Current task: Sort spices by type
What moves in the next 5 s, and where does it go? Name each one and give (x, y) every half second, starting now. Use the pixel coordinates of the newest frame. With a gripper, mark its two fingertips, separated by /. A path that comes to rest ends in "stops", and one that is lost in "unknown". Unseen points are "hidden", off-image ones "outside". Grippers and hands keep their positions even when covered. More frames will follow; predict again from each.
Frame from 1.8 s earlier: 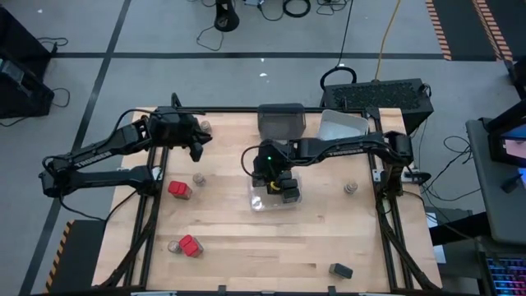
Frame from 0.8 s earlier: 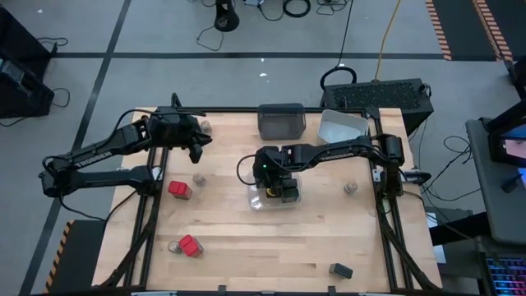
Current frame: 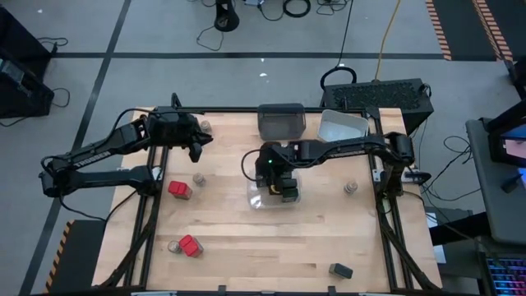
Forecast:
robot's left gripper: (212, 135)/(213, 138) (221, 119)/(223, 121) (208, 100)/(214, 104) (192, 108)/(199, 118) (190, 113)/(196, 123) (190, 118)/(197, 128) (191, 118)/(196, 127) (190, 118)/(194, 123) (189, 118)/(192, 123) (188, 115)/(188, 115) (190, 116)/(191, 117)
robot's right gripper: (261, 179)/(261, 167) (271, 148)/(273, 136) (288, 152)/(290, 140) stops

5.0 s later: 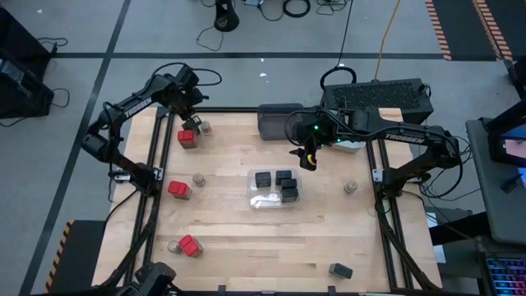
black-lidded spice jar: (191, 126) (191, 126) (191, 127) (191, 127) (191, 127) (190, 127) (190, 127) (188, 124) (194, 124) (216, 135) (233, 147)
robot's left gripper: (190, 116)/(191, 117) (189, 117)/(195, 125) (190, 116)/(197, 125) (190, 117)/(197, 126) (189, 118)/(196, 127) (188, 124)/(194, 132) (188, 124)/(193, 131) (187, 124)/(191, 129) (181, 114)/(185, 119) (211, 125)/(214, 131) (238, 146)/(240, 152)
robot's right gripper: (289, 152)/(291, 140) (289, 152)/(291, 140) (289, 152)/(291, 140) (289, 152)/(291, 140) (289, 151)/(290, 139) (288, 151)/(289, 139) (288, 150)/(289, 138) (288, 148)/(290, 136) (287, 147)/(288, 135) (285, 142)/(287, 129) (289, 138)/(291, 126)

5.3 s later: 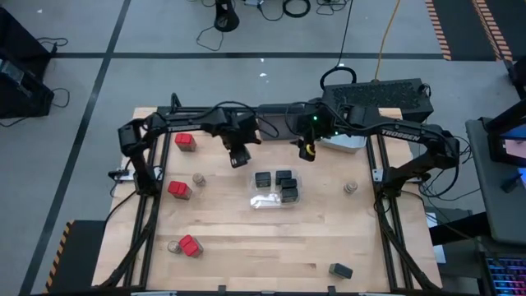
robot's left gripper: (239, 149)/(241, 155) (238, 152)/(240, 158) (239, 152)/(241, 162) (234, 136)/(236, 147) (213, 113)/(218, 123) (206, 118)/(211, 127) (209, 112)/(213, 120) stops
robot's right gripper: (290, 143)/(292, 131) (285, 150)/(287, 139) (285, 150)/(287, 139) (282, 148)/(284, 137) (260, 147)/(262, 136) (236, 151)/(236, 141) (235, 159)/(235, 149) (237, 160)/(237, 150) (237, 159)/(238, 150) (239, 158)/(239, 152) (237, 150)/(238, 145)

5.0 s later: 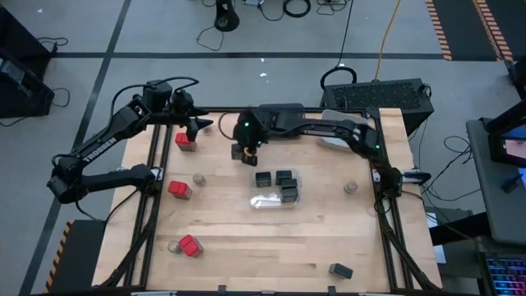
black-lidded spice jar: (238, 152) (253, 162) (260, 182) (261, 186) (262, 184) stops
robot's left gripper: (209, 113)/(213, 122) (210, 111)/(214, 121) (212, 108)/(215, 118) (213, 110)/(216, 119) (215, 111)/(218, 120) (215, 111)/(218, 120) (215, 111)/(218, 120) (215, 111)/(218, 121) (215, 111)/(218, 121) (216, 112)/(218, 122) (221, 117)/(222, 127)
robot's right gripper: (237, 150)/(238, 145) (255, 157)/(255, 151) (259, 184)/(258, 178) (259, 187)/(259, 181) (260, 184)/(260, 178) (261, 185)/(261, 178) (262, 187)/(263, 178) (262, 186)/(263, 177) (261, 184)/(261, 175) (264, 184)/(265, 174) (293, 213)/(295, 204)

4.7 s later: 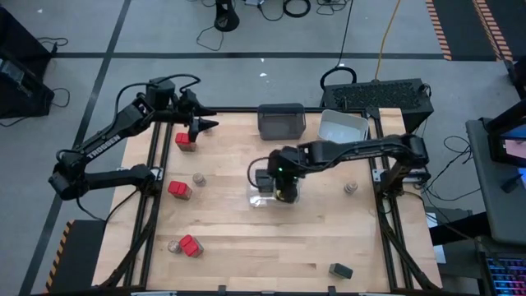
black-lidded spice jar: (341, 271) (341, 271) (341, 271) hidden hidden hidden hidden (330, 259) (291, 196) (266, 176) (264, 184)
robot's left gripper: (217, 114)/(219, 124) (224, 117)/(225, 128) (234, 122)/(233, 132) (239, 122)/(239, 131) (240, 124)/(240, 131) (240, 124)/(240, 131) (240, 124)/(240, 131) (240, 124)/(240, 132) (239, 121)/(239, 131) (235, 119)/(236, 128) (233, 116)/(234, 126)
robot's right gripper: (275, 187)/(277, 178) (303, 232)/(305, 222) (327, 262)/(331, 252) (342, 274)/(351, 257) (337, 279)/(344, 261) (340, 281)/(347, 263) (343, 277)/(347, 266) (343, 254)/(344, 249) (304, 205)/(305, 200) (278, 177)/(279, 172) (272, 182)/(273, 177)

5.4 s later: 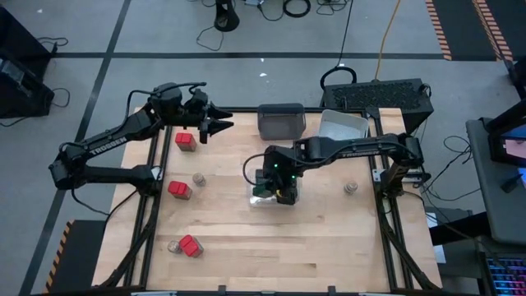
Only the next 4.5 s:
robot's left gripper: (233, 115)/(234, 123) (232, 113)/(234, 121) (234, 122)/(234, 130) (234, 124)/(233, 133) (236, 130)/(234, 139) (237, 134)/(236, 144) stops
robot's right gripper: (273, 191)/(273, 186) (272, 189)/(272, 184) (270, 190)/(271, 185) (272, 192)/(274, 184) (268, 194)/(270, 186) (280, 200)/(280, 198) (281, 199)/(281, 199) (275, 192)/(275, 192) (271, 190)/(271, 190) (276, 194)/(276, 194)

